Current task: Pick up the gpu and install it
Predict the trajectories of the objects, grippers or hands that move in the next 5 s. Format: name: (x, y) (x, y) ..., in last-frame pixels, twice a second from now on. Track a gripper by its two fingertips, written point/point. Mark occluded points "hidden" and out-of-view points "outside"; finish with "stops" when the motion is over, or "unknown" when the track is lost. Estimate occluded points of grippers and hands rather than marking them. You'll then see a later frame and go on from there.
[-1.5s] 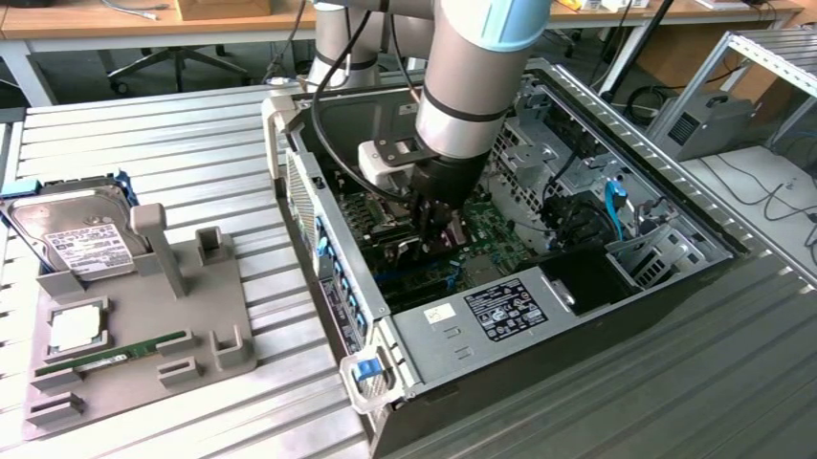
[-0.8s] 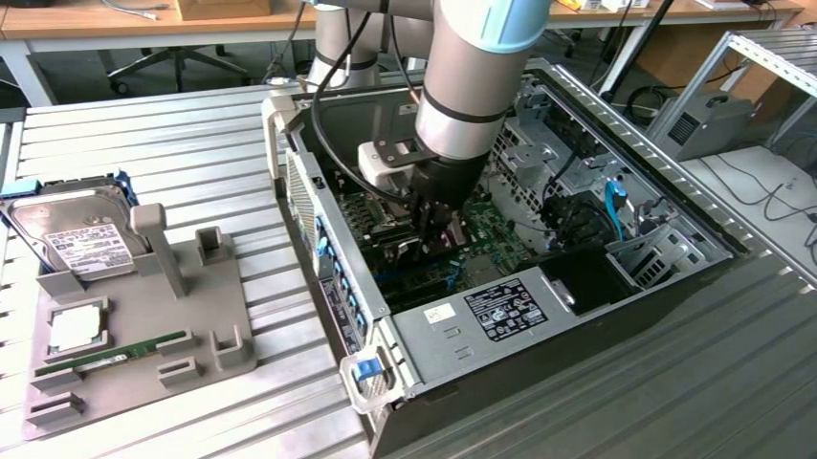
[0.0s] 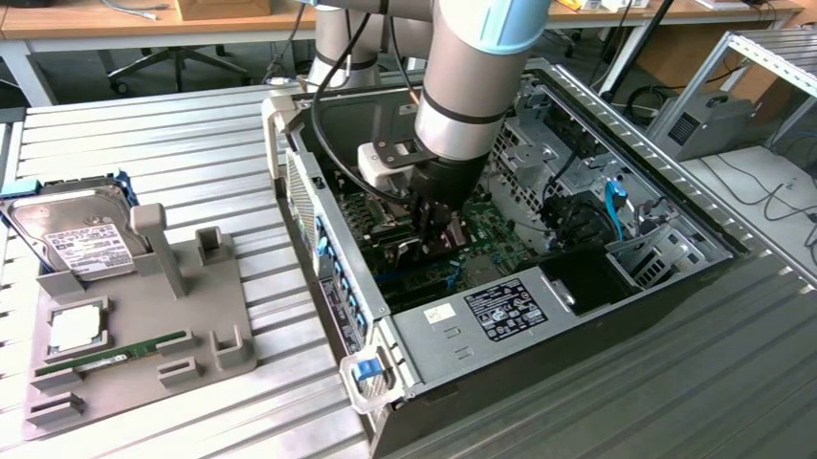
gripper: (417, 241)/(423, 252) (417, 241)/(422, 252) (417, 242)/(422, 253) (416, 242)/(422, 253) (416, 242)/(422, 253) (416, 242)/(422, 253) (416, 242)/(422, 253) (413, 234)/(426, 260) (412, 233)/(426, 260) (413, 226)/(427, 253) (413, 224)/(428, 251)

